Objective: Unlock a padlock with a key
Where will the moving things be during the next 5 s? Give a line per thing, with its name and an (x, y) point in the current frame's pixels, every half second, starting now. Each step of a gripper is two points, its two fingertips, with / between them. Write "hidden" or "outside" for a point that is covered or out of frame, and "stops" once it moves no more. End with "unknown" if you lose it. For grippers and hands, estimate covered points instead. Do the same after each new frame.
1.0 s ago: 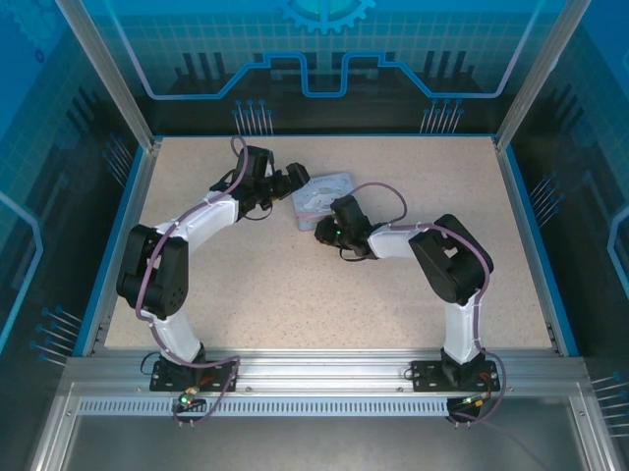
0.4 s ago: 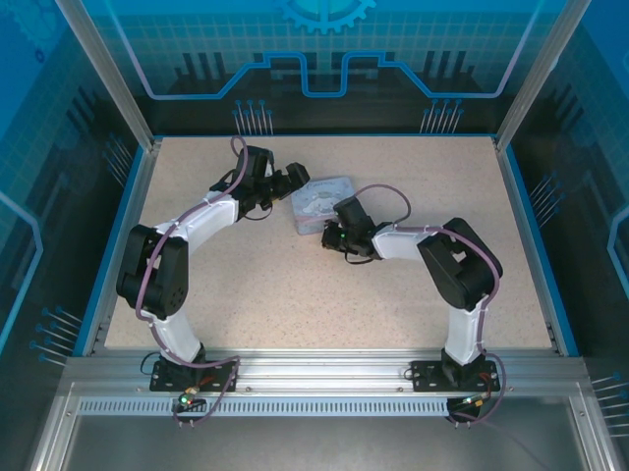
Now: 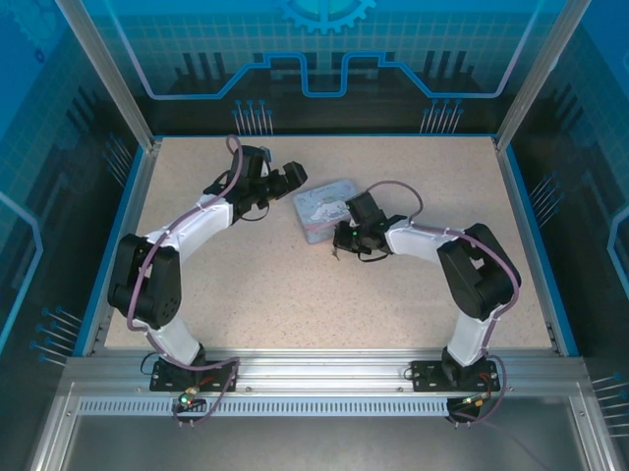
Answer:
light blue cartoon tin box: (328, 210) (337, 219) (341, 225) (349, 229) stops
small blue padlock with keys: (338, 245) (353, 248) (360, 252) (370, 254) (371, 251) (372, 246) (380, 240) (389, 243) (401, 256) (413, 265) (418, 265)
robot's left gripper: (274, 187)/(300, 172) (278, 193)/(307, 181) (286, 210)/(319, 206) (292, 220)/(325, 222) (300, 223)/(333, 230) (303, 223)/(335, 229) (305, 222)/(338, 228) (306, 222)/(339, 228) (305, 218)/(339, 225) (288, 196)/(325, 200) (262, 200)/(301, 200)
robot's right gripper: (339, 237)/(340, 238) (354, 244)/(355, 245) (360, 251)/(361, 252) (370, 253)/(371, 253) (371, 251)/(372, 252) (373, 242)/(374, 243) (383, 238)/(383, 238) (389, 242)/(389, 242) (397, 257)/(398, 258) (416, 259)/(425, 270) (430, 235)/(449, 259)

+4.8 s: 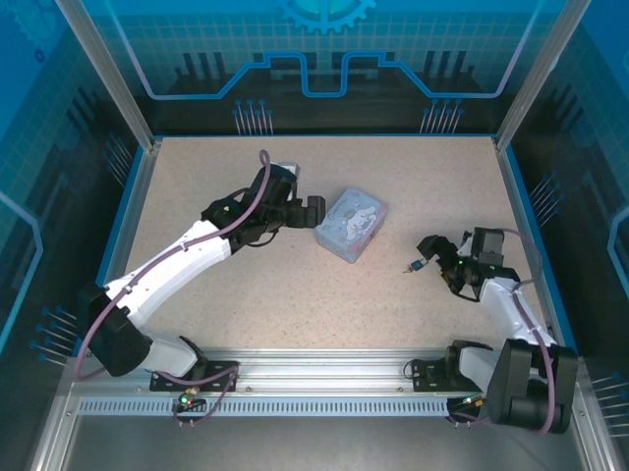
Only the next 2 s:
robot's left gripper: (276, 198)/(314, 200) (230, 200)/(270, 199) (184, 210)/(224, 207) (191, 227)/(226, 223) (197, 219)/(231, 218)
robot's right gripper: (425, 246)/(443, 270) (445, 206)/(469, 230) (439, 210)/(474, 221) (436, 224)/(470, 233) (418, 216)/(452, 217)

